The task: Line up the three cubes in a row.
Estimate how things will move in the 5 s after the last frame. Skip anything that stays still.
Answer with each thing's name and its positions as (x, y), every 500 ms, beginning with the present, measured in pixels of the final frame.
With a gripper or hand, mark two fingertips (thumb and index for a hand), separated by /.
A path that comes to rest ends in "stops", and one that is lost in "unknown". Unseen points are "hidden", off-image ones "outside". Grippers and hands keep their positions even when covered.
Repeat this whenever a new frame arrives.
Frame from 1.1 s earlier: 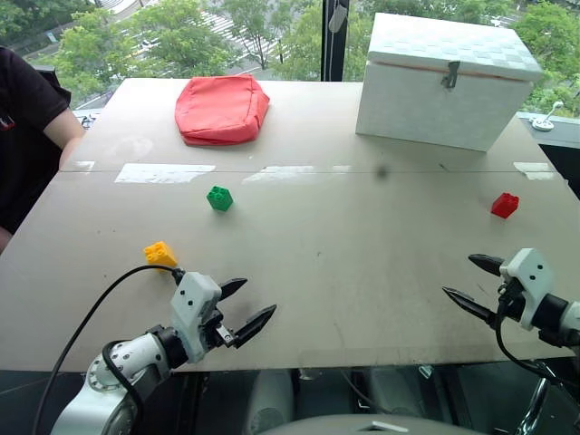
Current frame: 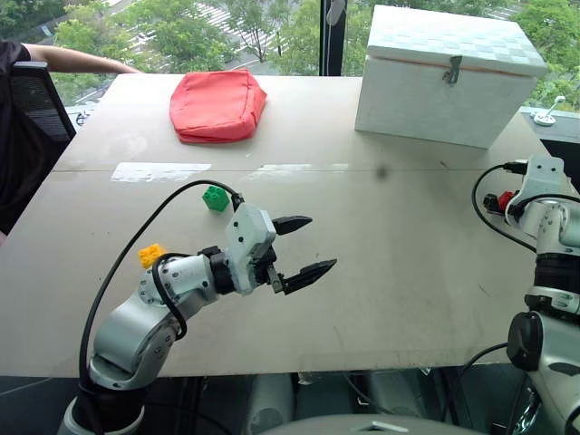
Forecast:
red cube: (507, 202) (484, 193) (407, 217) (380, 233) stops
green cube: (216, 198) (214, 198) (215, 199) (217, 198) (217, 198) (221, 196) (224, 196) (224, 193) (265, 216) (301, 233) (310, 237)
yellow cube: (154, 258) (152, 259) (155, 258) (157, 256) (156, 257) hidden (165, 253) (165, 253) hidden (162, 253) (162, 253)
left gripper: (313, 219)/(337, 260) (307, 217)/(333, 256) (291, 233)/(316, 274) (275, 250)/(298, 293) (269, 255)/(290, 301) (238, 238)/(267, 268) (202, 200)/(237, 212) (207, 186)/(233, 192) (263, 209)/(277, 224) (303, 224)/(311, 244) (312, 228)/(318, 249)
right gripper: (517, 191)/(487, 201) (486, 181)/(472, 200) (415, 209)/(407, 228) (383, 222)/(384, 244) (380, 223)/(383, 249) (383, 215)/(387, 251) (393, 205)/(388, 252) (410, 206)/(393, 258) (420, 223)/(402, 275) (430, 241)/(413, 292) (436, 245)/(419, 296)
human hand: outside outside (43, 11)/(54, 25) (25, 138)/(23, 155) (9, 228)/(1, 241) stops

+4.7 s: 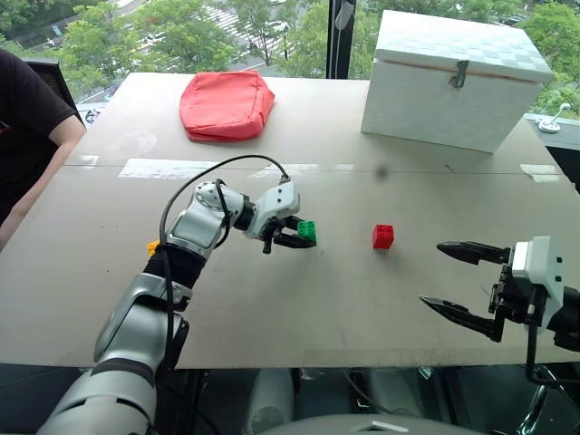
yellow cube: (162, 253) (162, 253) hidden hidden (162, 254) (165, 249) (259, 234) stops
left gripper: (308, 224)/(315, 244) (315, 230)/(320, 252) (285, 225)/(289, 260) (217, 235)/(233, 250) (148, 246)/(177, 239) (151, 237)/(169, 233) (264, 217)/(269, 230) (268, 220)/(269, 234) (272, 221)/(271, 236) (272, 217)/(271, 239) (257, 206)/(261, 241)
right gripper: (436, 246)/(419, 296) (437, 245)/(419, 295) (432, 240)/(415, 292) (410, 235)/(400, 289) (387, 230)/(385, 285) (388, 233)/(385, 289) (409, 237)/(394, 291) (417, 244)/(399, 297) (423, 246)/(403, 299) (426, 245)/(408, 297) (434, 247)/(416, 298)

